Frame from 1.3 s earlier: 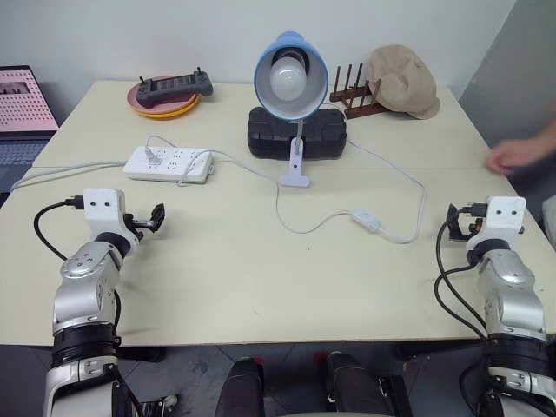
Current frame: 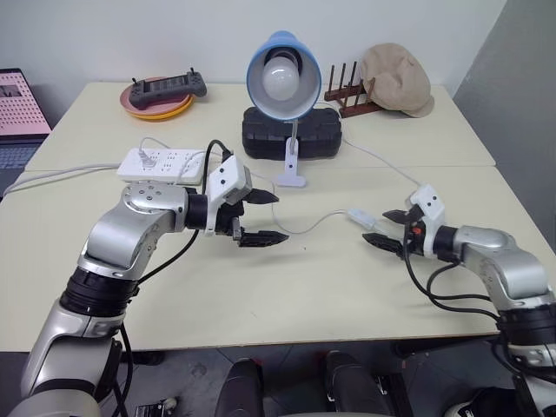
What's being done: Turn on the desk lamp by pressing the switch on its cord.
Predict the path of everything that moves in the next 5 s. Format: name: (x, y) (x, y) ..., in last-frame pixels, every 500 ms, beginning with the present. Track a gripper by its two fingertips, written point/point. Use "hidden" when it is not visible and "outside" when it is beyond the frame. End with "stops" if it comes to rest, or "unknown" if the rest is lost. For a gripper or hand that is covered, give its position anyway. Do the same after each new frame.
white inline cord switch: (362, 218) (359, 211) (356, 201) (347, 199) (334, 202) (326, 206) (322, 209) stops
left gripper: (280, 200)/(289, 236) (284, 201)/(296, 228) (287, 202)/(303, 218) (312, 206)/(317, 209) (326, 202)/(329, 204) (328, 202)/(332, 205) (323, 206)/(327, 208) stops
right gripper: (362, 235)/(382, 214) (356, 225)/(372, 207) (355, 215)/(367, 200) (349, 212)/(359, 199) (334, 216)/(345, 202) (326, 219)/(337, 204) (322, 223)/(334, 208) stops

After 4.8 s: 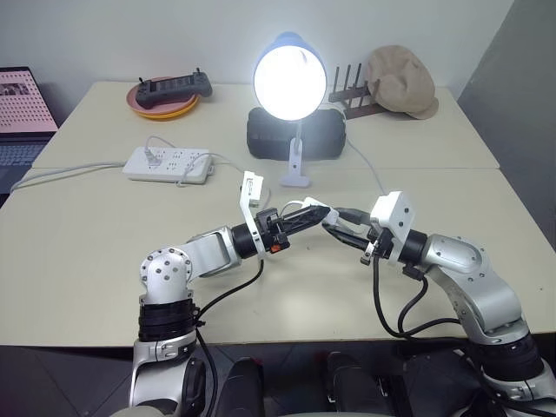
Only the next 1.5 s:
white inline cord switch: (321, 210) (326, 208) (334, 201) (333, 218)
left gripper: (328, 207)/(331, 209) (301, 205)/(310, 214) (244, 204)/(266, 228) (238, 194)/(255, 232)
right gripper: (321, 224)/(333, 208) (326, 222)/(337, 207) (335, 213)/(346, 201) (332, 234)/(343, 219)

